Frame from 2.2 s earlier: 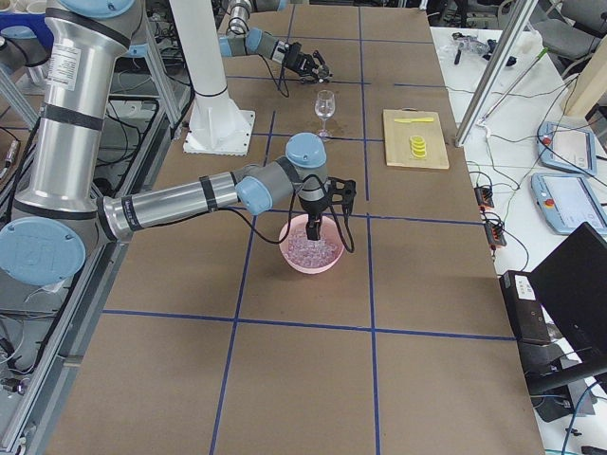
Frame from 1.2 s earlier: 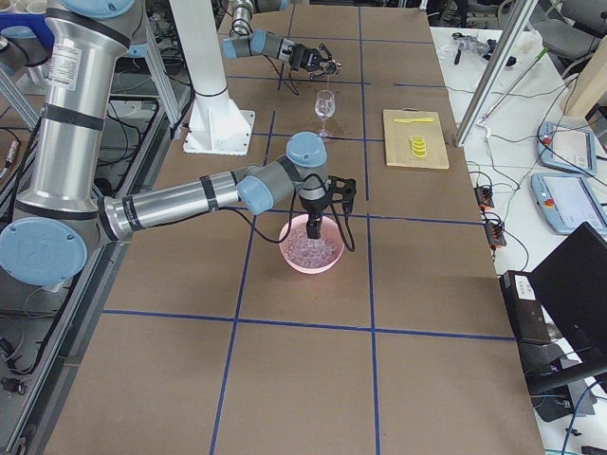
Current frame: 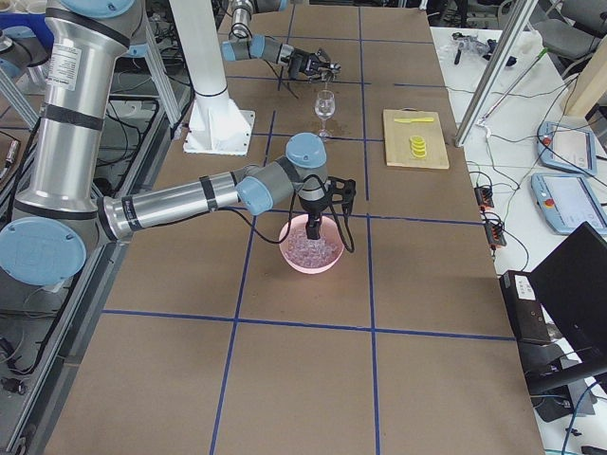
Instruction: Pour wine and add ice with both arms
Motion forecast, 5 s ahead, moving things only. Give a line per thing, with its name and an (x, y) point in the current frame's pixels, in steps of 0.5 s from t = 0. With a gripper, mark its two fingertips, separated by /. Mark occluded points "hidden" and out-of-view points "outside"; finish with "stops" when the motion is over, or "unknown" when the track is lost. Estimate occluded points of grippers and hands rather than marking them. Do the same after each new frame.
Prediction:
metal jigger: (329, 70) (331, 67) (331, 65) (332, 63) (331, 56) (330, 47) (328, 38) stops
robot's left gripper: (337, 71)/(335, 76) (338, 67)/(336, 72) (338, 66)/(336, 71) (338, 64)/(336, 69) (338, 62)/(337, 67) (336, 50)/(335, 55) (334, 37)/(333, 42) (334, 38)/(333, 43) stops
robot's right gripper: (321, 210)/(317, 236) (321, 210)/(317, 236) (321, 210)/(317, 236) (322, 209)/(317, 236) (322, 208)/(318, 235) (322, 208)/(318, 235) (324, 216)/(321, 243) (324, 230)/(322, 256) (321, 231)/(319, 256) (316, 229)/(313, 253) (315, 228)/(311, 250)

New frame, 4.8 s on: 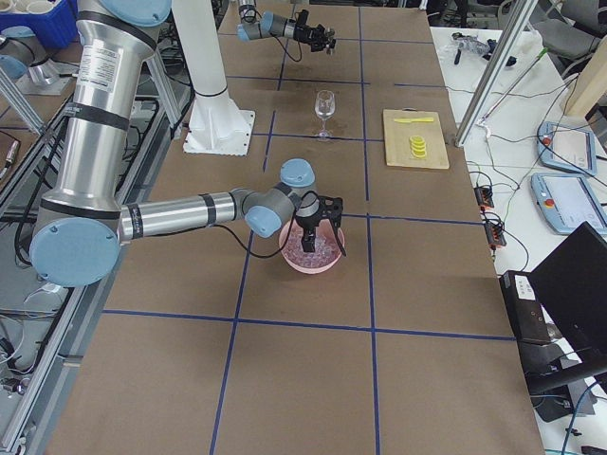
metal jigger: (330, 41) (330, 41) (329, 42) (329, 43) (328, 46) (327, 50) (325, 54) (323, 58) (321, 62) stops
clear ice cube: (308, 250) (308, 249) (308, 248) (308, 246) (309, 239) (311, 232) (316, 214) (323, 194) (328, 176) (330, 166) (333, 155)
robot's left gripper: (333, 42)/(332, 46) (333, 43)/(331, 46) (332, 43)/(331, 47) (332, 44)/(331, 47) (332, 44)/(331, 48) (330, 50)/(329, 53) (325, 59)/(324, 61) (324, 62)/(323, 64) stops
robot's right gripper: (315, 227)/(312, 251) (314, 230)/(311, 249) (313, 234)/(310, 251) (311, 240)/(310, 247) (312, 237)/(311, 244) (315, 226)/(314, 233) (321, 205)/(320, 212) (330, 177)/(330, 185) (336, 161)/(336, 169) (338, 150)/(339, 158) (340, 140)/(341, 148)

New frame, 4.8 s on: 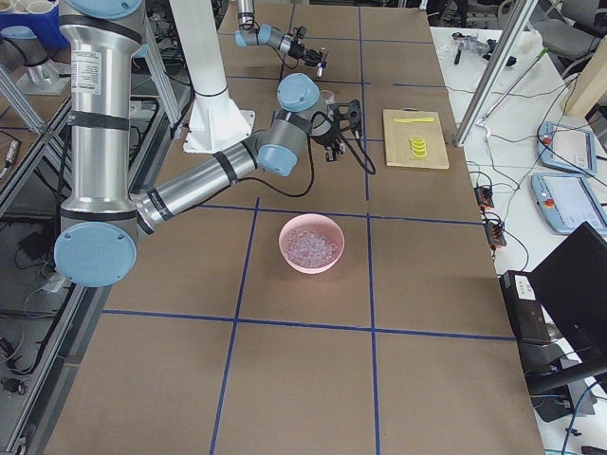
clear ice cube: (332, 159) (333, 147) (335, 136) (337, 123) (339, 110) (338, 100) (335, 92) (332, 86) (328, 88) (324, 90) hidden
robot's left gripper: (323, 64)/(323, 66) (323, 62)/(322, 67) (321, 60)/(319, 68) (319, 61)/(315, 70) (312, 60)/(307, 70) (300, 59)/(294, 68) (294, 50)/(288, 59) (299, 45)/(295, 54) (303, 43)/(300, 52) (304, 42)/(301, 50) (306, 40)/(303, 48)
robot's right gripper: (339, 144)/(340, 152) (340, 136)/(341, 144) (342, 119)/(342, 127) (340, 109)/(340, 117) (343, 94)/(344, 101) (348, 82)/(348, 90) (347, 73)/(348, 79) (333, 79)/(333, 85) (325, 86)/(325, 92) (324, 86)/(324, 92) (325, 78)/(324, 94)

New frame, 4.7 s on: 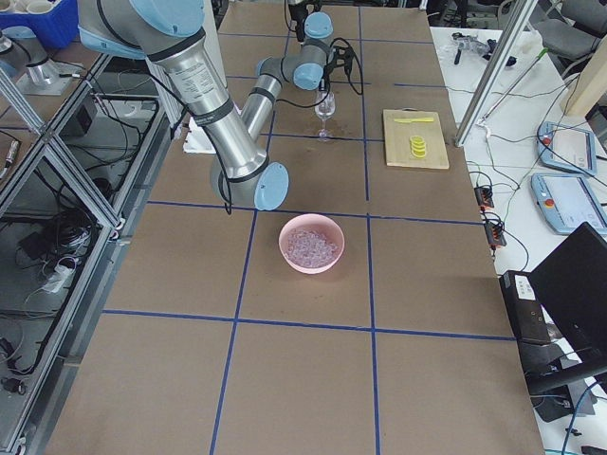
clear ice cube: (322, 91) hidden hidden hidden hidden (324, 112) stops
robot's left gripper: (305, 41)/(302, 49) (310, 35)/(306, 44) (330, 11)/(324, 21) outside outside outside outside outside stops
robot's right gripper: (325, 85)/(324, 91) (326, 75)/(324, 95) (331, 83)/(329, 105) (339, 109)/(340, 132) (343, 173)/(349, 195) (344, 237)/(355, 265) (344, 278)/(352, 312) (342, 283)/(348, 318) (335, 288)/(340, 324) (330, 294)/(333, 330) (339, 292)/(340, 328)

